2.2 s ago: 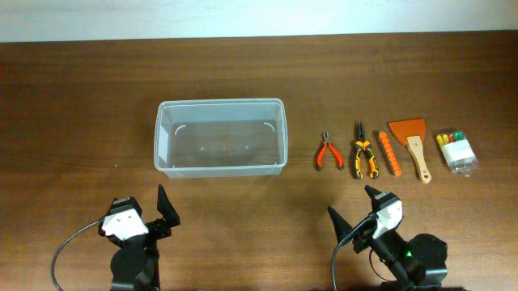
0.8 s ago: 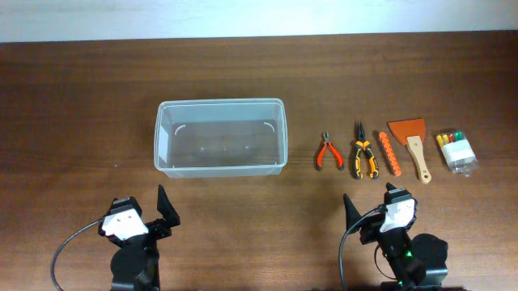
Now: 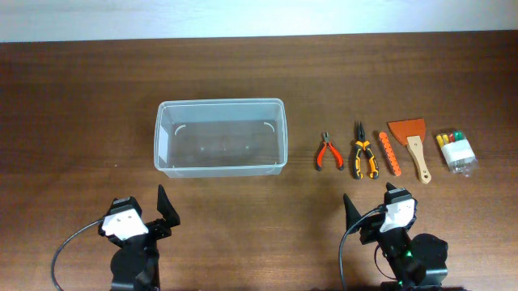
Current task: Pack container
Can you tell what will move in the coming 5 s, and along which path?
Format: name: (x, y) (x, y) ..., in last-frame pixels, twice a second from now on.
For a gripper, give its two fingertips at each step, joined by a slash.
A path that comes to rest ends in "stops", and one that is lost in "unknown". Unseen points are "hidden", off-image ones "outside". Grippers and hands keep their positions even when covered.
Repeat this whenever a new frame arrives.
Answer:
robot's right gripper: (346, 196)/(385, 185) (359, 185)/(399, 181) (391, 112)/(445, 105) (364, 71)/(405, 61) (366, 99)/(404, 92) (366, 105)/(404, 99) (377, 106)/(420, 101) (374, 138)/(417, 137) (377, 136)/(402, 136) (373, 148)/(394, 148) (367, 155)/(387, 154)

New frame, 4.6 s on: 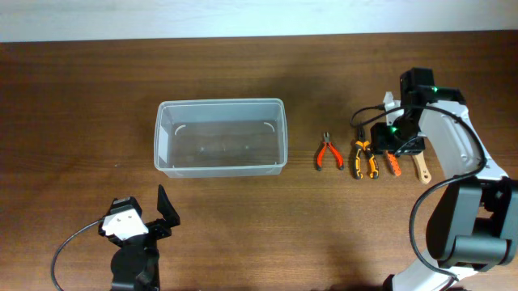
yellow and black long-nose pliers: (364, 153) (364, 153) (364, 153) (364, 153) (364, 153) (364, 153) (364, 153) (365, 152) (366, 143) (355, 78) (270, 102)
robot's right gripper: (372, 151)/(393, 151) (363, 156)/(383, 154) (360, 162)/(376, 161) (363, 161)/(379, 159) (370, 160)/(383, 158) (369, 161)/(383, 160) (369, 161)/(382, 160) (370, 164)/(378, 164) (375, 156)/(376, 156) (362, 87)/(364, 86) (279, 105)/(280, 103)

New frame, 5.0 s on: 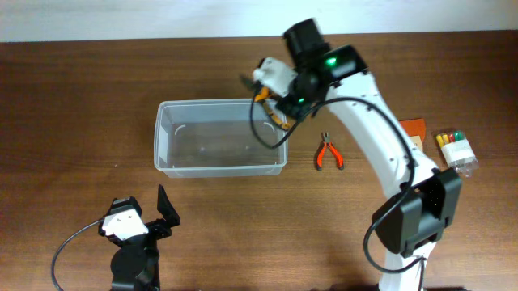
yellow and black long-nose pliers: (270, 102) (240, 116) (241, 131) (242, 146) (241, 152) stops
small red-handled cutters: (329, 153) (329, 153) (329, 153) (329, 153) (329, 153) (329, 153) (329, 153) (327, 153) (327, 141) (328, 125) (288, 77)
robot's right gripper: (279, 105)/(280, 103) (253, 118)/(253, 116) (250, 132)/(250, 130) (249, 147)/(253, 131) (279, 80)/(304, 57) (348, 120)/(370, 115) (340, 157)/(359, 154) (321, 160)/(338, 155) (332, 161)/(337, 159) (336, 129)/(337, 129) (296, 81)/(297, 80)

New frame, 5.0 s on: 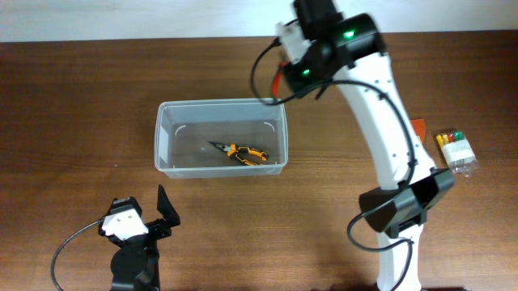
small red-handled cutters: (288, 77) (269, 128) (270, 140) stops
orange rail with metal sockets: hidden (389, 154) hidden (389, 154) (389, 154) (389, 154) (391, 119) (369, 85) (285, 92) (258, 136) (257, 141)
robot's right gripper: (296, 81)/(297, 80) (271, 132)/(271, 131) (268, 142)/(279, 132) (406, 76)/(426, 77) (399, 135)/(421, 135) (381, 157)/(399, 156) (383, 164)/(386, 163) (376, 81)/(378, 80) (268, 105)/(269, 103) (261, 141)/(262, 138) (263, 137)/(275, 105)

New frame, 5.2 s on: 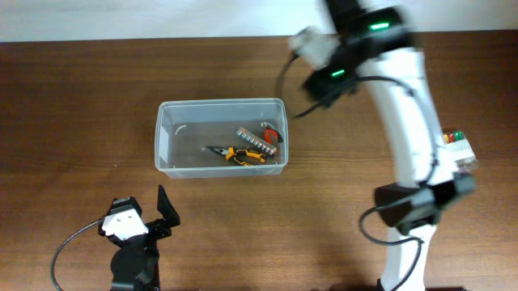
robot's right gripper: (310, 98)/(334, 69) (457, 113)/(511, 104) (427, 160)/(466, 153) (406, 167)/(436, 157) (405, 164)/(433, 154) (404, 165)/(427, 158) (411, 163)/(420, 161) (413, 162)/(418, 161) (408, 162)/(422, 160) (409, 160)/(422, 159) (413, 164)/(417, 164)

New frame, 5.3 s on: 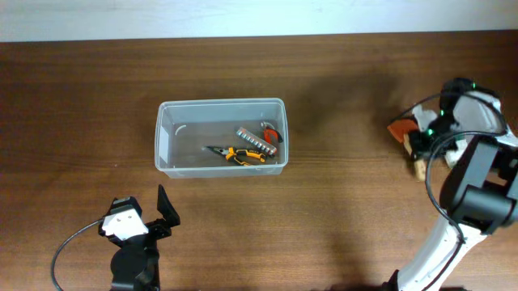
orange scraper with wooden handle: (410, 144) (337, 70) (252, 85) (230, 128) (231, 144) stops
robot's right gripper: (413, 161)/(416, 161) (359, 59)/(363, 56) (253, 100)/(255, 96) (254, 149)/(255, 145) (252, 156)/(258, 140) (368, 77)/(389, 62) (511, 101)/outside (464, 127)/(499, 122) (446, 141)/(476, 138) (435, 157)/(463, 154) (440, 155)/(460, 155)

